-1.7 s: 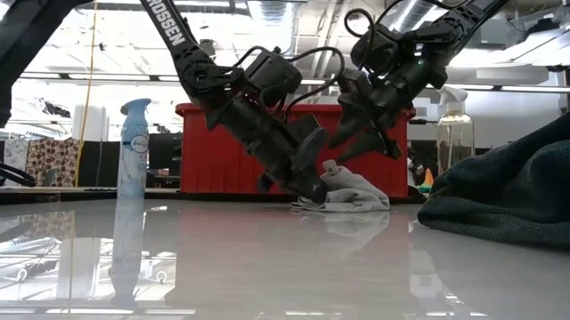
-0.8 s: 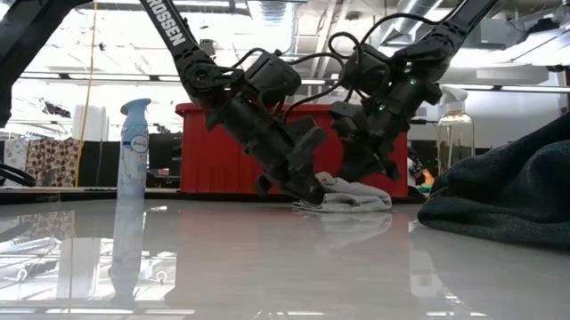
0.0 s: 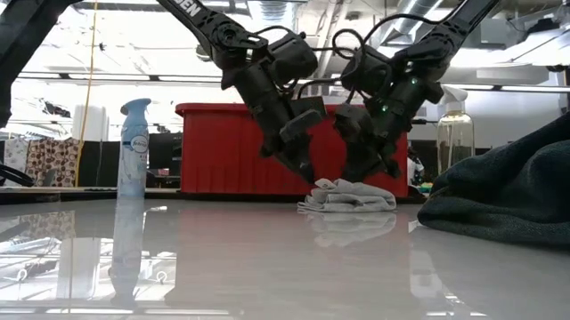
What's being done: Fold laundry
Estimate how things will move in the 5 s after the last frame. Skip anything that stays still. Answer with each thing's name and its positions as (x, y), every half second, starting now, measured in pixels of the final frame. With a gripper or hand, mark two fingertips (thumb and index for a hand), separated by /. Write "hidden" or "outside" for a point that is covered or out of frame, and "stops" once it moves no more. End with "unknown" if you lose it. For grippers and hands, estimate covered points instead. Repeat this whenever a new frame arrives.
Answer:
light grey cloth: (348, 197) (348, 197) (344, 199) (340, 200) (347, 193) (361, 180) (383, 125) (462, 67) (554, 53) hidden hidden
robot's left gripper: (314, 181)/(314, 181) (343, 160)/(343, 160) (337, 199)/(337, 199) (335, 201)/(335, 201) (328, 208)/(328, 208) (299, 143)/(299, 143) (292, 132)/(292, 132) (292, 133)/(292, 133) (296, 130)/(296, 130) (297, 130)/(297, 130) (330, 93)/(331, 91)
robot's right gripper: (340, 189)/(340, 189) (366, 157)/(368, 159) (368, 176)/(384, 187) (354, 202)/(372, 212) (369, 214)/(370, 215) (378, 190)/(379, 190) (387, 113)/(388, 114) (501, 15)/(502, 19) outside outside outside

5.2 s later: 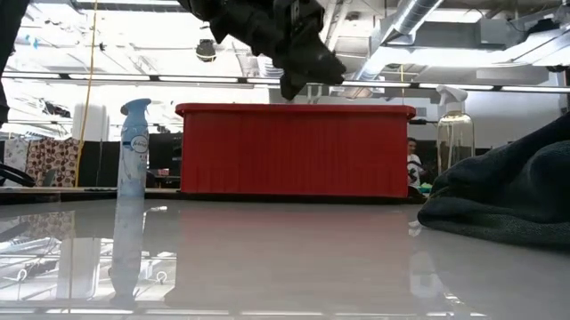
light grey cloth: hidden hidden hidden hidden hidden hidden hidden hidden (464, 121) (456, 108) (374, 138)
folded blue jeans: (515, 192) (515, 192) (515, 192) (514, 192) (508, 193) (502, 194) (460, 193) (423, 192) (390, 191) (365, 186) (332, 179)
white leaf-patterned cloth: hidden hidden hidden hidden hidden hidden (505, 112) (447, 125) (411, 131) (400, 135) (358, 146)
robot's left gripper: (342, 77)/(344, 70) (370, 95)/(374, 69) (462, 149)/(477, 123) (491, 176)/(517, 158) (510, 215)/(542, 196) (502, 218)/(504, 217) (364, 222)/(364, 221) (297, 207)/(297, 207) (273, 205)/(274, 205) (249, 186)/(249, 185) (260, 157)/(261, 155)
robot's right gripper: outside outside outside outside outside outside outside outside outside (469, 209)/(512, 214) (420, 207)/(451, 209)

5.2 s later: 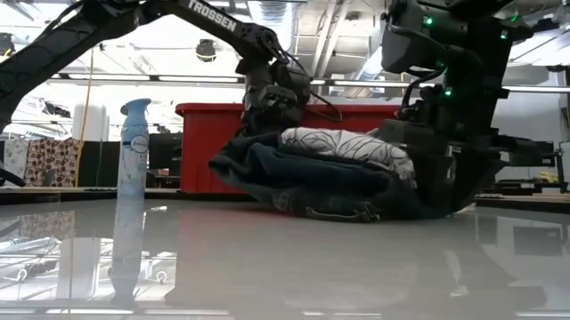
folded blue jeans: (328, 180) (327, 182) (326, 185) (325, 186) (321, 185) (316, 184) (307, 183) (296, 184) (292, 184) (273, 184) (276, 184)
white leaf-patterned cloth: (351, 151) (350, 153) (350, 154) (352, 154) (367, 145) (381, 137) (374, 137) (364, 137) (360, 138) (343, 137) (343, 138)
robot's left gripper: (260, 162)/(266, 155) (275, 171)/(290, 162) (297, 179)/(308, 174) (279, 179)/(279, 179) (257, 207)/(257, 207) (233, 185)/(233, 185) (186, 162)/(203, 148) (196, 197)/(226, 175) (187, 200)/(217, 175) (186, 211)/(214, 181) (195, 212)/(219, 186)
robot's right gripper: (421, 208)/(452, 209) (423, 209)/(453, 210) (429, 211)/(458, 211) (432, 212)/(459, 211) (445, 218)/(472, 217) (437, 216)/(463, 215) (429, 215)/(453, 214) (421, 214)/(446, 215) (419, 214)/(444, 215) (407, 211)/(430, 214) (398, 205)/(422, 210)

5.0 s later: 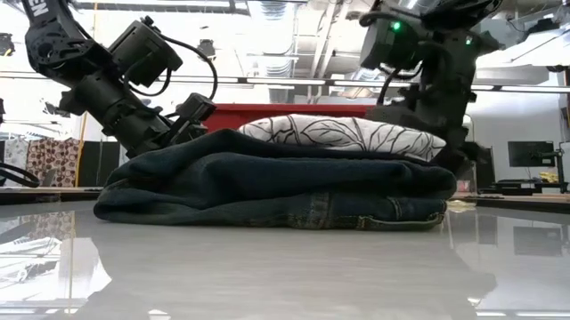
light grey cloth: hidden hidden hidden hidden hidden (328, 119) (314, 105) (302, 88) (300, 54) (297, 20) (279, 31)
folded blue jeans: (276, 184) (279, 184) (279, 184) (279, 184) (269, 185) (268, 182) (277, 175) (285, 160) (286, 114) (287, 68) (276, 73)
white leaf-patterned cloth: (343, 138) (346, 138) (346, 138) (346, 138) (332, 140) (326, 137) (332, 127) (335, 112) (326, 77) (317, 42) (298, 51)
robot's left gripper: (195, 212)/(219, 186) (194, 215)/(217, 192) (195, 214)/(218, 191) (198, 212)/(222, 186) (199, 212)/(222, 186) (203, 206)/(214, 194) (225, 184)/(229, 180) (259, 141)/(262, 136) (268, 79)/(269, 74) (266, 47)/(267, 43) (251, 43)/(252, 40)
robot's right gripper: (398, 205)/(422, 210) (408, 171)/(443, 189) (415, 154)/(440, 184) (395, 180)/(426, 216) (355, 198)/(390, 233) (347, 227)/(358, 237) (348, 196)/(358, 205) (332, 154)/(342, 161) (334, 108)/(343, 115) (314, 64)/(321, 71) (295, 51)/(300, 57)

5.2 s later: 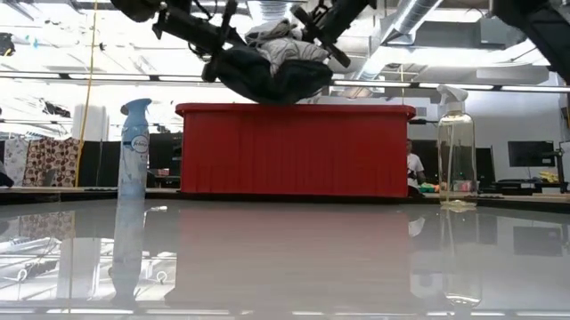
light grey cloth: (273, 35) (294, 60) (301, 91) hidden hidden hidden hidden hidden hidden hidden hidden
folded blue jeans: (273, 75) (287, 86) hidden hidden hidden hidden hidden hidden hidden hidden hidden
white leaf-patterned cloth: (291, 54) (305, 70) hidden hidden hidden hidden hidden hidden hidden hidden hidden
hand on the left: outside outside outside (187, 20)/(114, 92) (173, 20)/(119, 90) (142, 13)/(111, 76) outside outside outside outside outside
hand on the right: outside outside outside (522, 87)/(525, 13) (531, 83)/(533, 12) (538, 68)/(543, 7) outside outside outside outside outside
robot's left gripper: (254, 53)/(255, 51) (279, 69)/(280, 66) (278, 121)/(279, 119) (266, 164)/(269, 161) (264, 166)/(271, 159) (263, 160)/(272, 147) (262, 144)/(270, 131) (261, 87)/(267, 72) outside outside outside
robot's right gripper: (291, 57)/(296, 62) (315, 74)/(319, 77) (313, 127)/(316, 130) (311, 161)/(316, 164) (315, 161)/(331, 173) (317, 150)/(333, 164) (318, 131)/(334, 145) (327, 74)/(340, 89) outside/(372, 3) outside outside

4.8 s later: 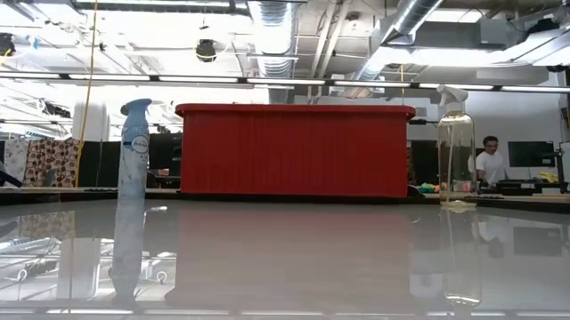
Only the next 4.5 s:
robot's left gripper: outside outside (155, 26)/outside (157, 51)/(141, 21) (151, 59)/(133, 29) (141, 100)/(121, 73) (142, 100)/(121, 74) (142, 100)/(122, 74) (137, 98)/(114, 70) (137, 98)/(114, 70)
robot's right gripper: outside outside (442, 4)/(419, 45) (457, 23)/(430, 60) (453, 62)/(429, 90) (460, 109)/(437, 130) (461, 113)/(438, 133) stops

